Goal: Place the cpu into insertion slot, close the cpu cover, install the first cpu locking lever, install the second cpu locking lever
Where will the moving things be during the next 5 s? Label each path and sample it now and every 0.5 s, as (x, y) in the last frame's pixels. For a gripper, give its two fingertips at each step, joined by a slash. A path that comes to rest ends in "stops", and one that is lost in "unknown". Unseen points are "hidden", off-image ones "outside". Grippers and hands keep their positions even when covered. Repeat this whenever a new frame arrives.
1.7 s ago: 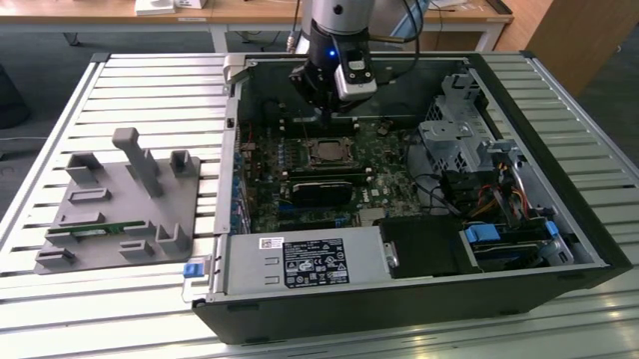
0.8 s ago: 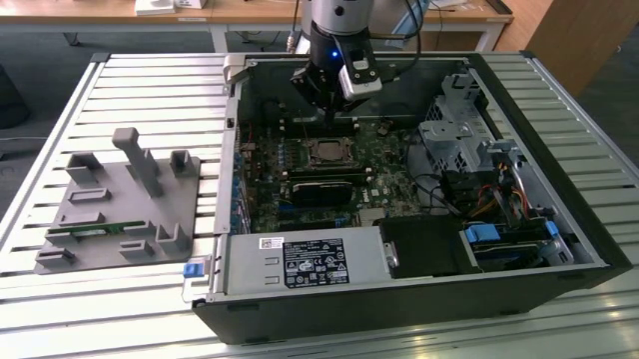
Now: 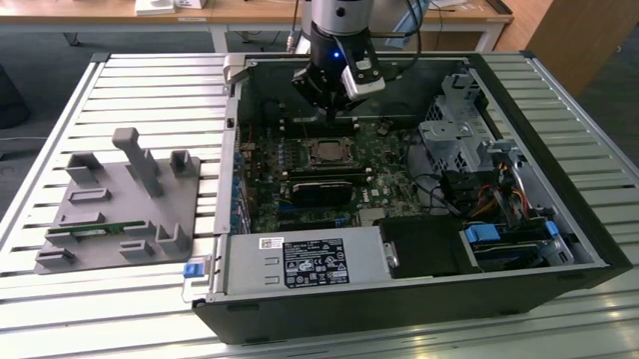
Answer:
gripper: (330, 129)/(329, 129) (330, 129)/(330, 129) (329, 129)/(329, 129) (328, 129)/(327, 129) (327, 130)/(326, 130) (317, 130)/(317, 130) (312, 131)/(312, 131) (307, 132)/(307, 132) (302, 132)/(301, 132) (297, 132)/(297, 132) (296, 130)/(296, 130)

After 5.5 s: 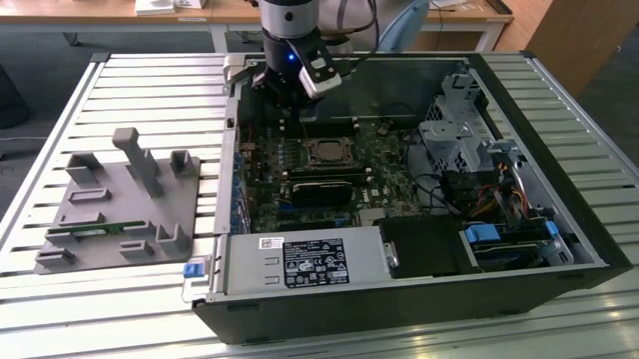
metal cpu locking lever: (305, 130) (306, 129) (307, 128) (308, 128) (315, 129) (326, 131) stops
gripper: (295, 128)/(295, 128) (295, 126)/(295, 126) (295, 124)/(295, 124) (300, 124)/(300, 124) (311, 124)/(311, 124) (318, 124)/(318, 124) (318, 124)/(318, 124) (320, 126)/(320, 126) (326, 127)/(325, 127) stops

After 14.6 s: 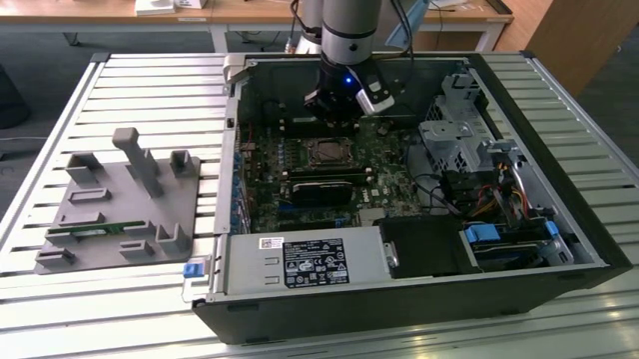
gripper: (335, 139)/(335, 139) (335, 140)/(335, 140) (336, 142)/(335, 142) (336, 143)/(336, 143) (336, 142)/(336, 142) (337, 138)/(336, 138) (337, 134)/(337, 134) (338, 135)/(337, 135) (339, 140)/(338, 140) (340, 147)/(340, 147) (340, 152)/(340, 152)

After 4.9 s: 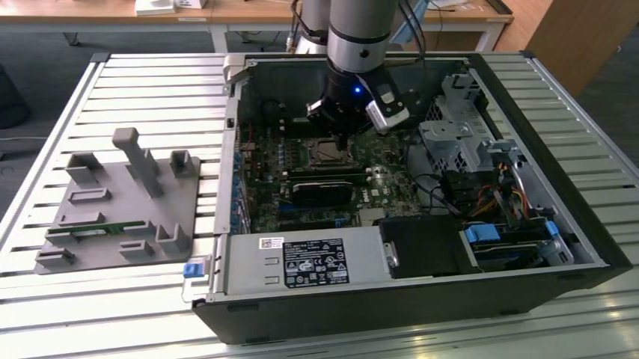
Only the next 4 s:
gripper: (340, 151)/(340, 151) (341, 155)/(341, 155) (341, 157)/(341, 157) (336, 158)/(336, 158) (334, 160)/(334, 160) (328, 161)/(328, 161) (327, 164)/(327, 164) stops

